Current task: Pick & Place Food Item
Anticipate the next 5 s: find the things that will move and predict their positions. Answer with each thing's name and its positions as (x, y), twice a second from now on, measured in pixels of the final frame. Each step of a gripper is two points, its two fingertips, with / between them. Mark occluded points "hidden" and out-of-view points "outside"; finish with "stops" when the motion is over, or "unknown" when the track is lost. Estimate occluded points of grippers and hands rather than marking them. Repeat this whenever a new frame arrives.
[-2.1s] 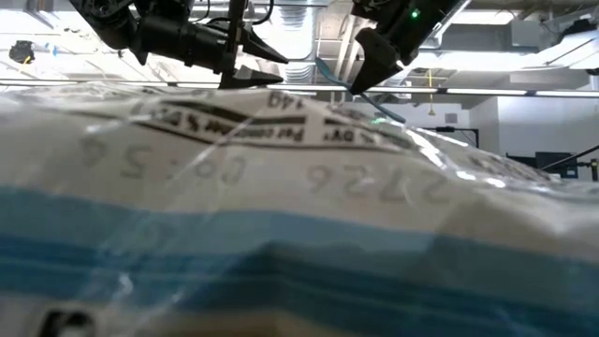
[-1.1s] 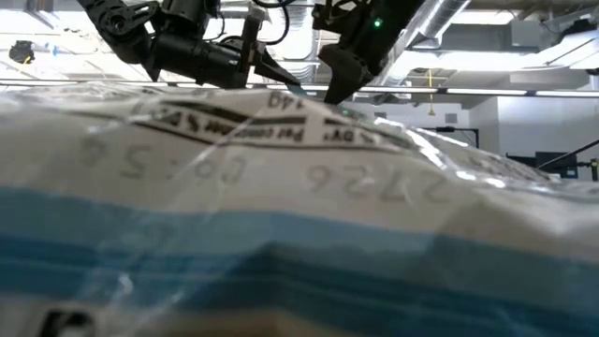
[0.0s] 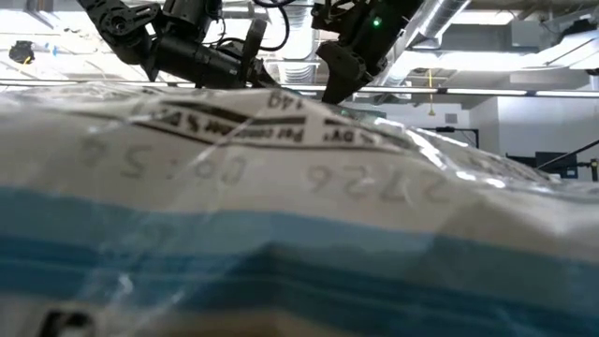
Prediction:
thin blue utensil: (323, 111) (301, 107) (265, 104) (230, 103) hidden hidden hidden hidden hidden hidden hidden
robot's left gripper: (292, 100)/(292, 99) (287, 98)/(287, 97) (241, 86)/(241, 85) (189, 98)/(189, 98) (159, 105)/(159, 104) (128, 109)/(128, 108) (115, 103)/(115, 102) (98, 115)/(99, 114) (108, 132)/(109, 132) (146, 139)/(147, 139) (133, 136)/(134, 135)
robot's right gripper: (325, 108)/(328, 106) (363, 96)/(370, 92) (392, 70)/(401, 64) (407, 83)/(411, 80) (411, 93)/(411, 93) (408, 93)/(408, 93) (407, 93)/(407, 93) stops

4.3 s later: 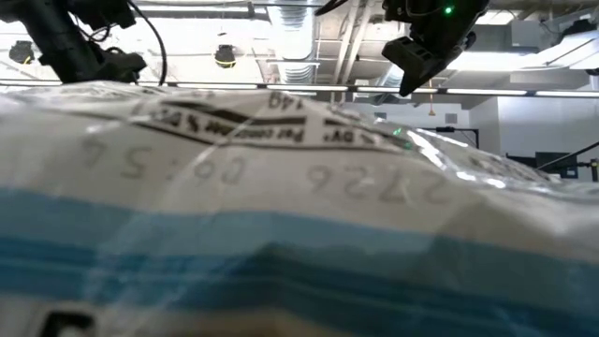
robot's left gripper: (131, 140)/(131, 140) (141, 139)/(142, 138) (117, 141)/(118, 141) (109, 123)/(109, 123) (113, 122)/(113, 122) (127, 123)/(128, 122) (132, 143)/(133, 142) (135, 152)/(136, 152) (128, 156)/(130, 155) (117, 161)/(120, 160) (113, 163)/(121, 160)

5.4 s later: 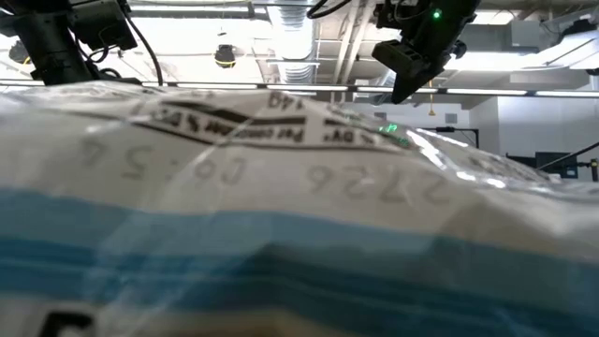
robot's left gripper: (110, 163)/(122, 159) (100, 167)/(120, 160) (99, 167)/(119, 160) (106, 152)/(124, 141) (131, 130)/(142, 116) (169, 54)/(164, 28) (168, 35)/outside (79, 87)/(46, 38) (53, 190)/(27, 160) (57, 216)/(31, 191) (40, 236)/(9, 210)

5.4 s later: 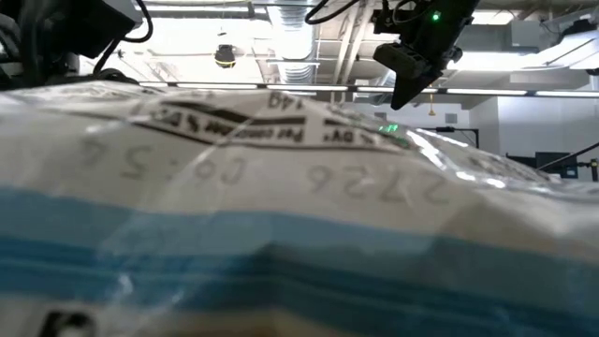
robot's left gripper: (29, 237)/outside (20, 228)/outside (33, 221)/(9, 200) (39, 222)/(17, 202) (65, 220)/(48, 201) (51, 210)/(32, 188) (37, 225)/(16, 206) (26, 250)/(3, 230) outside outside (9, 227)/(8, 226)

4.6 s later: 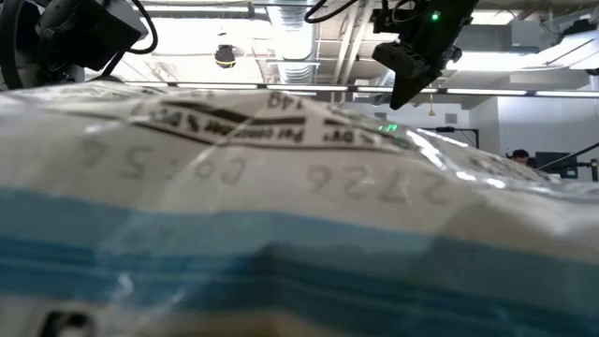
robot's left gripper: outside (34, 197)/(34, 197) (152, 90)/(152, 90) (181, 88)/(181, 88) (165, 105)/(165, 105) (147, 110)/(147, 110) (130, 126)/(130, 126) (113, 143)/(113, 143) (111, 152)/(112, 152) (108, 154)/(113, 152) (123, 146)/(130, 142)

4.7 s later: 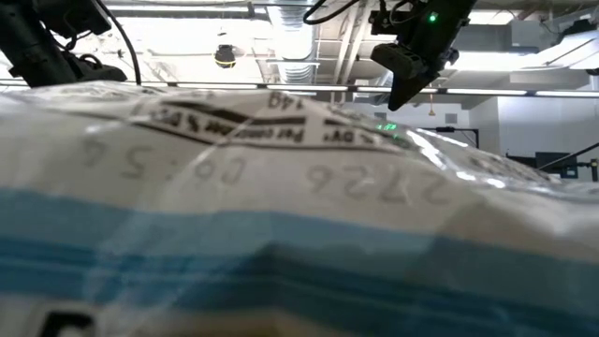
robot's left gripper: (108, 154)/(115, 151) (145, 128)/(149, 121) (175, 67)/(173, 55) (188, 78)/(181, 65) (180, 70)/(169, 54) (180, 68)/(170, 53) (185, 64)/(175, 48) (185, 64)/(175, 48) (187, 59)/(177, 43) stops
robot's right gripper: (392, 109)/(392, 109) (393, 110)/(393, 110) (393, 112)/(393, 112) (407, 119)/(407, 119) (481, 114)/(481, 114) outside outside outside outside outside outside

